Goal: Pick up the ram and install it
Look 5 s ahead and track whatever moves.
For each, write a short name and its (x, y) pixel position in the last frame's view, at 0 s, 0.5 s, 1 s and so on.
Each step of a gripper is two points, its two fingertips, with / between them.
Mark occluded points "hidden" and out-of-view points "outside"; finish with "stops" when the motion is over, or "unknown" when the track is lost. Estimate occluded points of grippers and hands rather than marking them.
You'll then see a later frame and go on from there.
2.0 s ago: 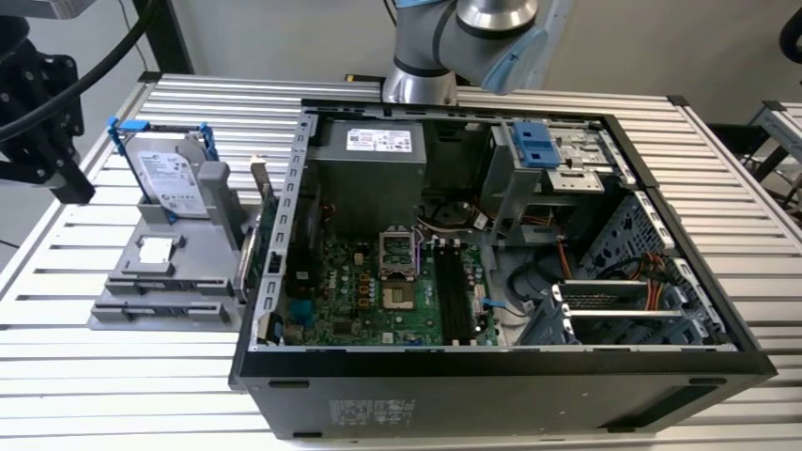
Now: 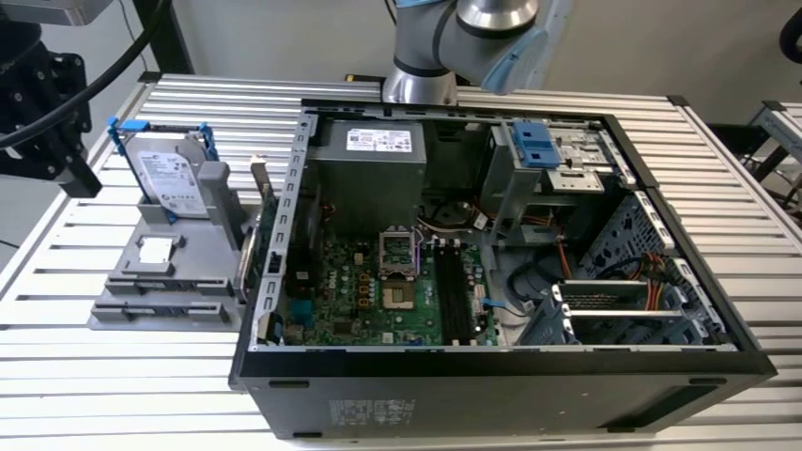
gripper: (86, 191)/(86, 191) (87, 191)/(87, 191) (87, 191)/(87, 191) (52, 220)/(102, 145) (52, 220)/(102, 145) (52, 220)/(102, 145) (56, 222)/(102, 148) (62, 226)/(105, 152) (69, 224)/(108, 150) (70, 223)/(108, 148) (73, 228)/(111, 154)

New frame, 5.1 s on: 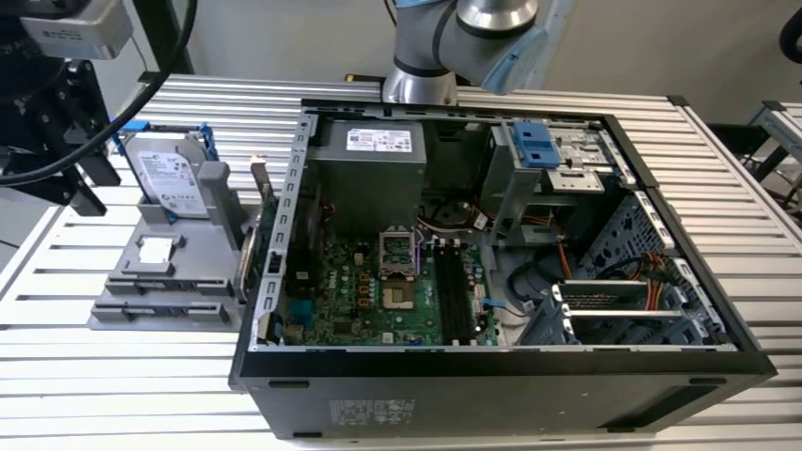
gripper: (75, 230)/(112, 155) (80, 240)/(116, 167) (84, 247)/(119, 174) (88, 252)/(122, 179) (88, 252)/(122, 180) (91, 256)/(124, 184) (95, 260)/(127, 189) (98, 265)/(130, 193) (102, 269)/(132, 198) (105, 273)/(135, 202) (107, 275)/(137, 205)

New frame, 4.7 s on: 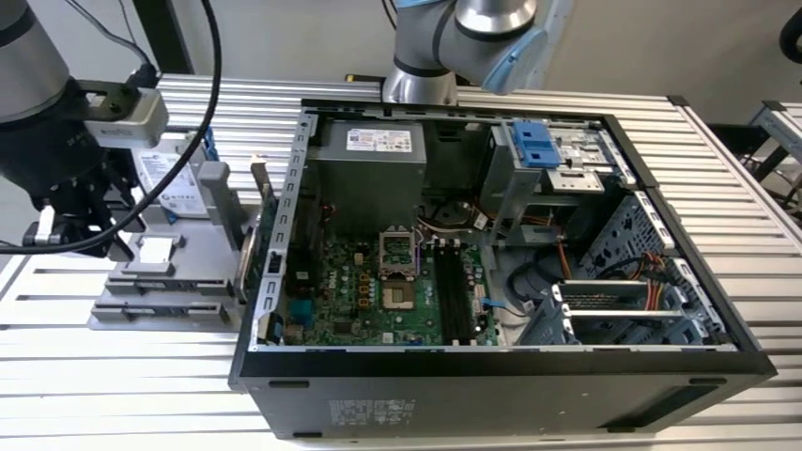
gripper: (106, 274)/(136, 204) (107, 275)/(136, 205) (109, 278)/(138, 208) (111, 283)/(143, 213) (114, 290)/(146, 220) (115, 301)/(146, 231) (117, 310)/(148, 239) (121, 315)/(150, 245) (125, 320)/(153, 250) (127, 325)/(156, 256) (129, 327)/(158, 259)

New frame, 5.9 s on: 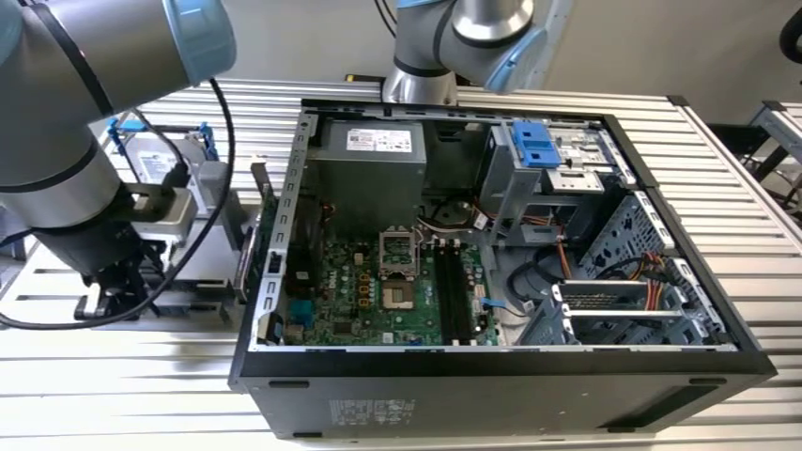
gripper: (136, 333)/(163, 265) (139, 335)/(165, 268) (141, 338)/(167, 271) (142, 339)/(168, 272) (142, 339)/(168, 273) (143, 340)/(168, 273) (143, 340)/(168, 273) (160, 310)/(160, 310) stops

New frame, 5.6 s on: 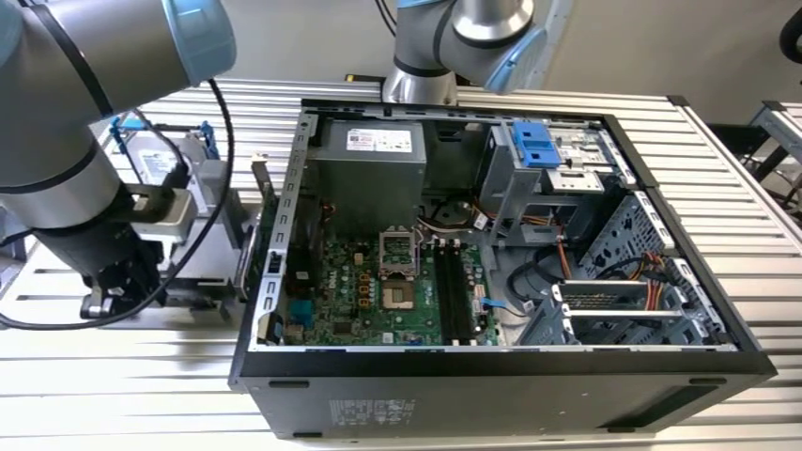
RAM stick: (153, 302) (150, 297) (147, 292) (144, 288) (141, 283) (138, 278) (134, 274) (131, 270) (128, 265) (124, 259) (120, 254)
gripper: (155, 302)/(155, 302) (153, 299)/(153, 299) (149, 294)/(149, 294) (145, 289)/(145, 289) (142, 284)/(142, 284) (139, 280)/(139, 280) (136, 276)/(136, 276) (132, 271)/(132, 271) (128, 266)/(128, 266) (125, 260)/(125, 260) (120, 254)/(120, 254)

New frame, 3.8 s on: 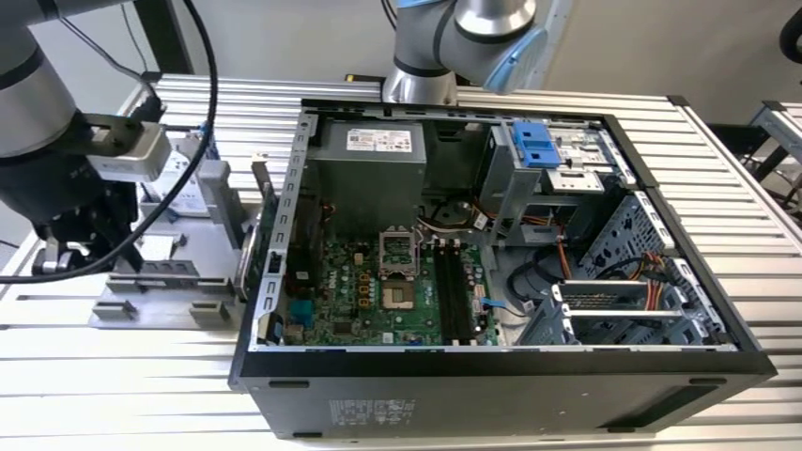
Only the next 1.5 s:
RAM stick: (129, 267) (125, 261) (122, 256) (118, 251)
gripper: (130, 267)/(130, 267) (126, 263)/(126, 263) (122, 257)/(122, 257) (118, 251)/(118, 251)

